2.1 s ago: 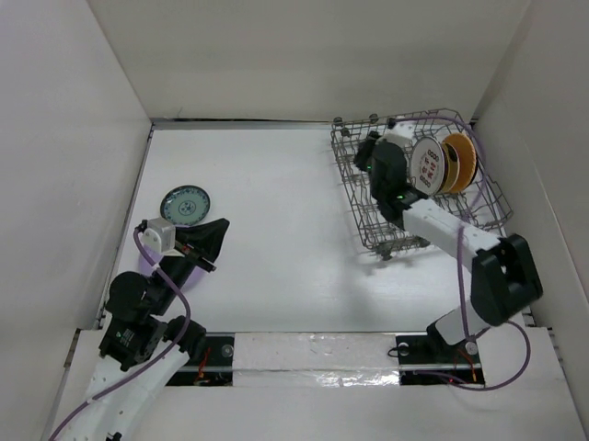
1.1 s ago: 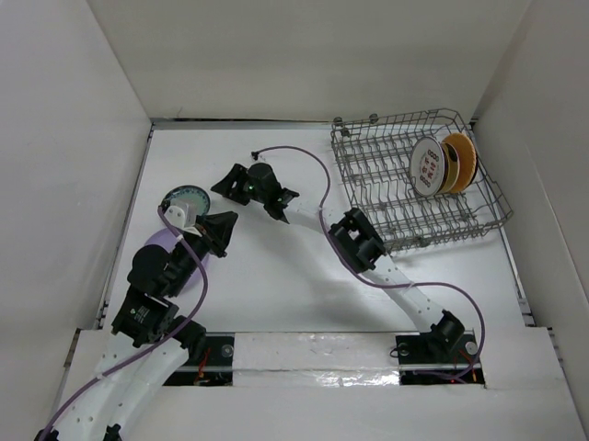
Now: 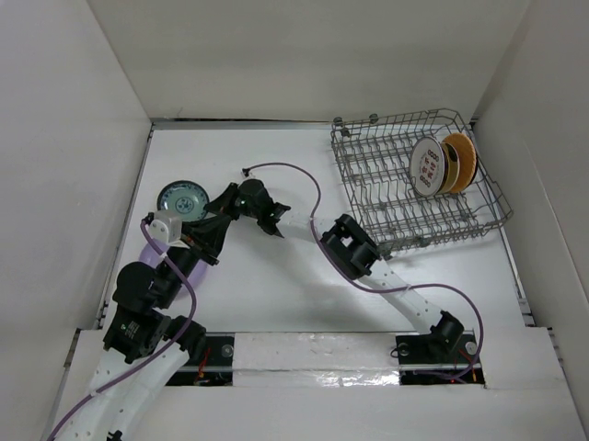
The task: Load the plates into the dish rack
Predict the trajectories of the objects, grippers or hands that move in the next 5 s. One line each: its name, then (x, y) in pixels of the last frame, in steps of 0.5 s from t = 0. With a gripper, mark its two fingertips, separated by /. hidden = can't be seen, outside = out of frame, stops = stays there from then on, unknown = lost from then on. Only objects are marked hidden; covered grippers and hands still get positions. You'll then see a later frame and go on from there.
blue patterned plate: (183, 202) (187, 201) (183, 187) (270, 158) (404, 133) (428, 159) (424, 166) (417, 170) stops
robot's left gripper: (225, 214)/(229, 216) (225, 215)/(229, 216) (224, 215)/(227, 217) (222, 218)/(226, 220) (217, 223)/(221, 226) (217, 224)/(222, 227) (217, 224)/(222, 227) (218, 224)/(223, 227) (219, 223)/(224, 226) stops
robot's right gripper: (205, 211)/(205, 211) (209, 211)/(209, 211) (208, 192)/(208, 192) (293, 164)/(293, 164) (427, 146)/(427, 146) (448, 159)/(448, 159) (440, 172)/(440, 172) (432, 176)/(433, 177) (419, 179)/(426, 181) (402, 155)/(421, 160) (320, 160)/(320, 160)

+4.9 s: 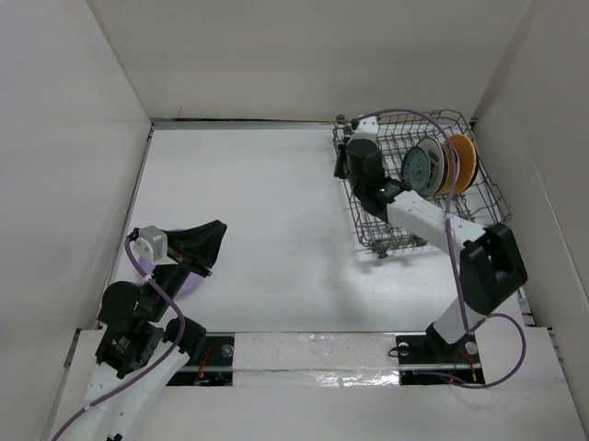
purple plate: (173, 263) (173, 263) (173, 263) (174, 263) (185, 261) (238, 210) (360, 126) (408, 141) (408, 149) (399, 151) (396, 156)
robot's left gripper: (219, 221)/(224, 223) (223, 214)/(227, 216) (228, 209)/(232, 211) (230, 209)/(234, 210) (226, 210)/(231, 211) (223, 213)/(228, 215) (217, 220)/(222, 223) stops
robot's right gripper: (338, 156)/(338, 156) (227, 221)/(234, 219) (200, 235)/(212, 233) (189, 248)/(199, 246) (210, 244)/(210, 244) (265, 192)/(265, 192) (398, 124)/(398, 124) (427, 137)/(427, 137) (424, 139)/(424, 139) (412, 137)/(412, 137) (408, 145)/(408, 145)

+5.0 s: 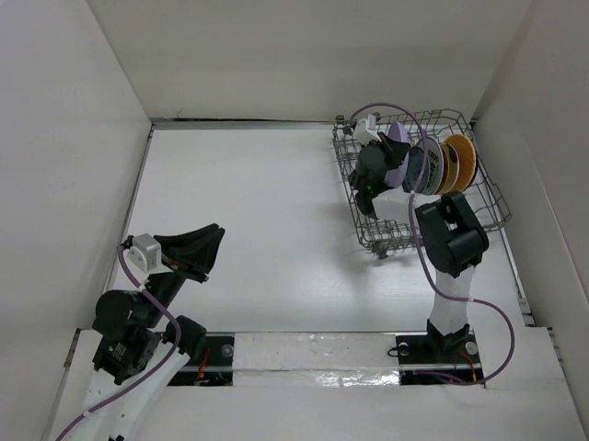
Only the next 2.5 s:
robot's left gripper: (216, 224)/(222, 227) (216, 224)/(222, 227) (217, 223)/(223, 227) (221, 220)/(227, 223) (227, 212)/(240, 218) (222, 206)/(253, 214)
robot's right gripper: (408, 144)/(408, 144) (397, 160)/(400, 158) (389, 150)/(411, 148) (341, 149)/(373, 146) (306, 178)/(306, 178) (299, 229)/(307, 223)

